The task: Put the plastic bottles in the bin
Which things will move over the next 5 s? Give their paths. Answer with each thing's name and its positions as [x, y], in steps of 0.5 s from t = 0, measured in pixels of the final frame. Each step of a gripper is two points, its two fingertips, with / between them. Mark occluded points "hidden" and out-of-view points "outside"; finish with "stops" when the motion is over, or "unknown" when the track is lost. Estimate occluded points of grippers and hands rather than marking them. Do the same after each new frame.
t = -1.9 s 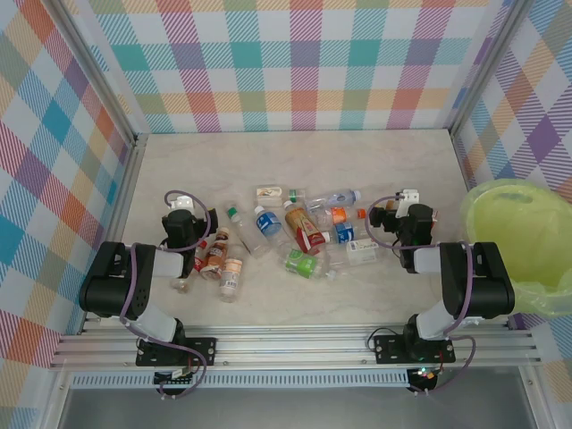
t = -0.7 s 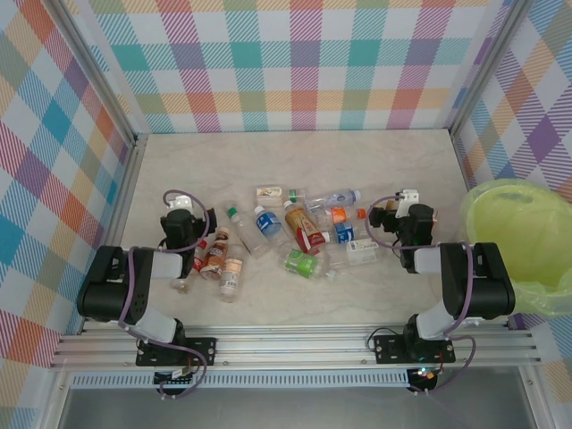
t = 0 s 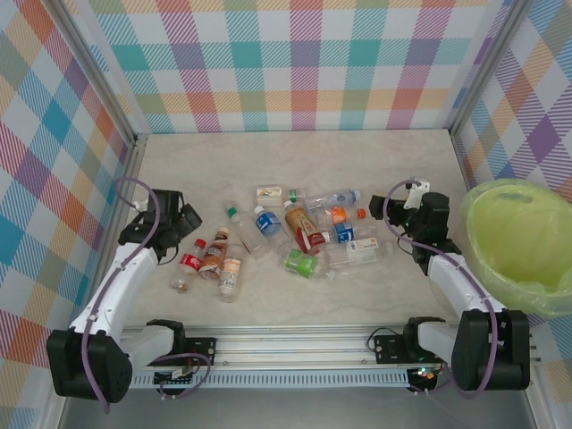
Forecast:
clear bottle with green cap: [248, 232] [248, 232] [248, 232] [248, 232] [254, 218] [266, 187] [278, 163] [318, 160] [416, 148] hidden hidden
blue-label water bottle: [272, 229] [272, 229] [272, 229] [274, 228] [272, 229] [264, 232] [256, 235] [252, 237] [256, 236] stops
robot's left gripper: [161, 238]/[189, 218] [213, 229]/[242, 213] [231, 223]/[252, 209] [237, 227]/[253, 216] [239, 209]/[254, 202] [262, 169]/[274, 164] [274, 167]/[285, 164] [267, 165]/[288, 159] [222, 183]/[248, 174] [213, 188]/[241, 177] [198, 198]/[225, 182]
robot's right gripper: [376, 196]/[404, 198] [366, 192]/[391, 196] [363, 195]/[387, 197] [362, 195]/[386, 196] [356, 195]/[377, 197] [300, 193]/[315, 193] [266, 194]/[280, 190] [289, 198]/[303, 192] [434, 177]/[460, 179] [504, 197]/[530, 206] [478, 209]/[509, 225]

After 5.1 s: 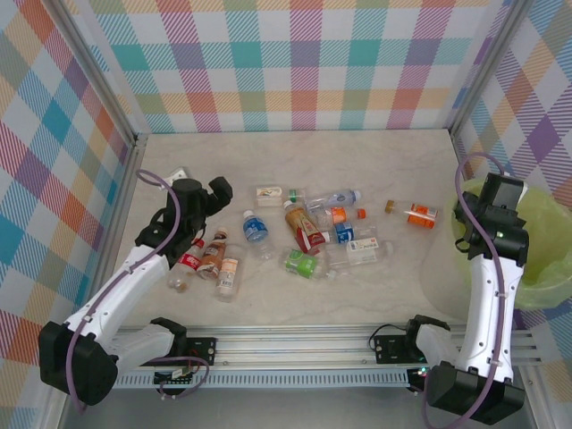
red-label cola bottle: [187, 265] [187, 265] [187, 265] [186, 259] [188, 248] [188, 240] [178, 227] [171, 218] [175, 221] [186, 221] [182, 215]
bin with yellow-green liner: [500, 248] [487, 246] [473, 244] [468, 241] stops
robot's left gripper: [193, 201]/[220, 184] [166, 225]/[194, 205] [155, 266]/[181, 242] [173, 287]/[194, 260] [194, 269]/[211, 244] [168, 265]/[196, 246] [178, 249]/[207, 236] [138, 216]/[162, 193] [156, 214]/[178, 194] [172, 230]/[195, 211] [179, 237]/[198, 226]
robot's right gripper: [471, 205]/[503, 221] [452, 189]/[485, 201] [433, 159]/[468, 168] [366, 172]/[389, 161] [339, 179]/[359, 165] [332, 181]/[353, 165] [332, 181]/[355, 165] [331, 180]/[355, 164] [336, 184]/[362, 166] stops

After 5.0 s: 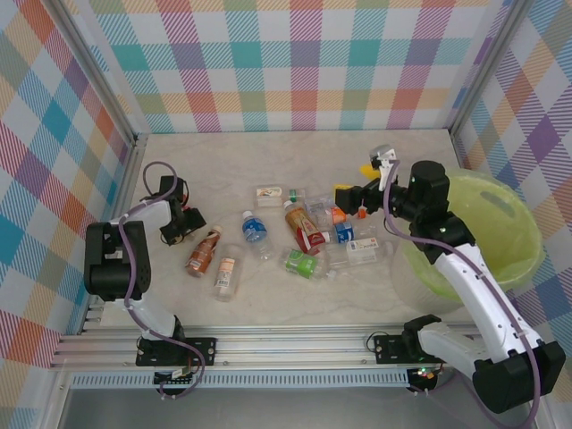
red-label cola bottle: [182, 215] [182, 207] [225, 178] [257, 181] [290, 184] [293, 186] hidden hidden [459, 247] [461, 245] [465, 243]
robot's left gripper: [178, 237]/[198, 226] [180, 221]/[197, 212] [243, 189]/[258, 188] [282, 192]/[292, 198] [288, 196]/[297, 202] [280, 194]/[297, 206] [249, 189]/[276, 198] [248, 183]/[275, 190] [250, 181]/[277, 188] stops
robot's right gripper: [334, 187]/[359, 170] [318, 178]/[340, 173] [283, 170]/[303, 173] [280, 155]/[292, 158] [290, 152]/[296, 152] [302, 157]/[310, 156] [419, 143]/[435, 140] [456, 169]/[472, 169] [467, 186]/[496, 195] [481, 192]/[511, 205] [487, 191]/[518, 204]

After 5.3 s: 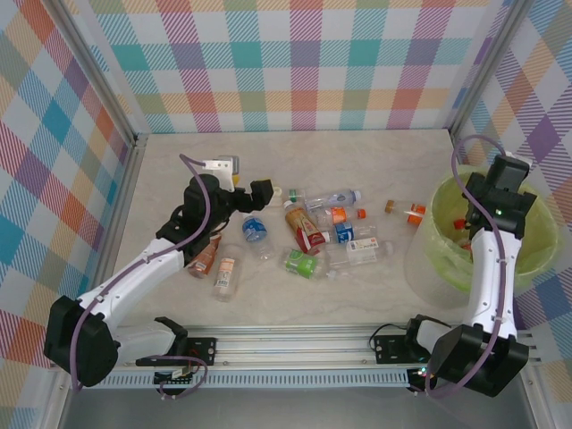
brown coffee bottle: [206, 254] [206, 254] [206, 254] [206, 254] [212, 253] [210, 252] [208, 250] [220, 225] [236, 199] [256, 198] [276, 197]
robot's left gripper: [239, 178]/[269, 181] [222, 185]/[254, 182] [171, 230]/[201, 213] [180, 260]/[207, 242] [197, 265]/[223, 249] [202, 269]/[223, 257] [202, 269]/[220, 260] [203, 261]/[220, 252] [242, 213]/[255, 211] [270, 210]/[281, 212] [273, 213]/[284, 215]
robot's right gripper: [484, 184]/[519, 197] [460, 195]/[496, 215] [467, 207]/[501, 228] [485, 200]/[521, 217] [465, 162]/[503, 179] [385, 157]/[411, 156] [335, 167]/[357, 164] [304, 174]/[327, 169] [269, 182]/[288, 189] [268, 177]/[282, 184] [271, 178]/[279, 181]

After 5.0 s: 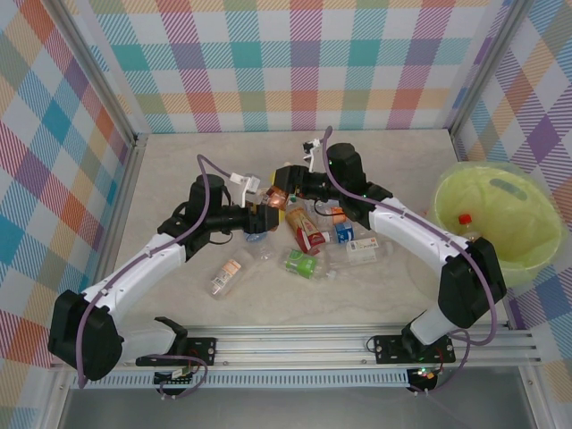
brown coffee bottle: [276, 197] [299, 192] [399, 168] hidden hidden hidden hidden hidden hidden hidden hidden
clear bottle with peach and white label: [230, 274] [230, 274] [230, 274] [230, 274] [230, 274] [230, 274] [230, 274] [232, 274] [237, 260] [261, 231] [292, 213]
robot's left gripper: [274, 213]/[283, 215] [258, 204]/[277, 209] [228, 207]/[253, 207] [218, 229]/[245, 223] [211, 264]/[240, 253] [204, 278]/[234, 267] [215, 281]/[245, 274] [220, 288]/[246, 288] [227, 279]/[244, 282] [246, 248]/[262, 251] [293, 226]/[307, 230]
robot's right gripper: [271, 178]/[280, 181] [292, 172]/[301, 170] [391, 147]/[407, 142] [480, 150]/[499, 152] [455, 175]/[496, 178] [415, 168]/[458, 171] [350, 178]/[383, 165] [340, 181]/[373, 165] [343, 180]/[378, 165] [338, 177]/[371, 164] [320, 177]/[347, 169]

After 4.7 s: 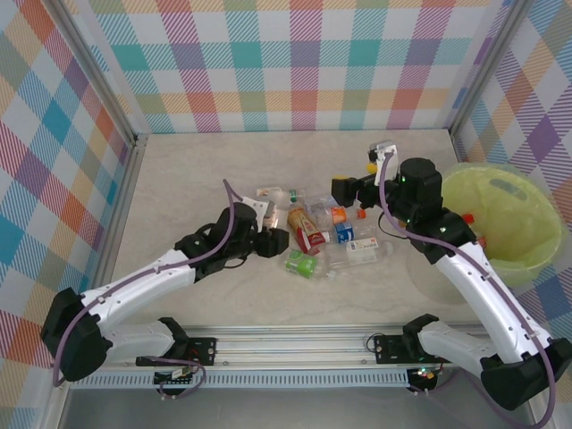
clear bottle with peach and white label: [275, 218] [303, 209] [309, 206] [311, 205] [323, 200] hidden hidden hidden hidden hidden hidden
robot's left gripper: [271, 233]/[286, 237] [303, 221]/[315, 227] [312, 216]/[322, 222] [313, 216]/[323, 222] [300, 213]/[321, 222] [250, 227]/[277, 221] [232, 228]/[258, 216] [230, 235]/[257, 221] [231, 233]/[259, 220] [235, 240]/[264, 227] [243, 250]/[270, 240]
robot's right gripper: [334, 178]/[365, 167] [310, 177]/[334, 174] [299, 189]/[315, 191] [301, 191]/[311, 191] [316, 184]/[330, 182] [385, 158]/[409, 153] [460, 158]/[489, 158] [486, 183]/[518, 185] [466, 192]/[512, 195] [444, 189]/[490, 195] [403, 185]/[443, 183]

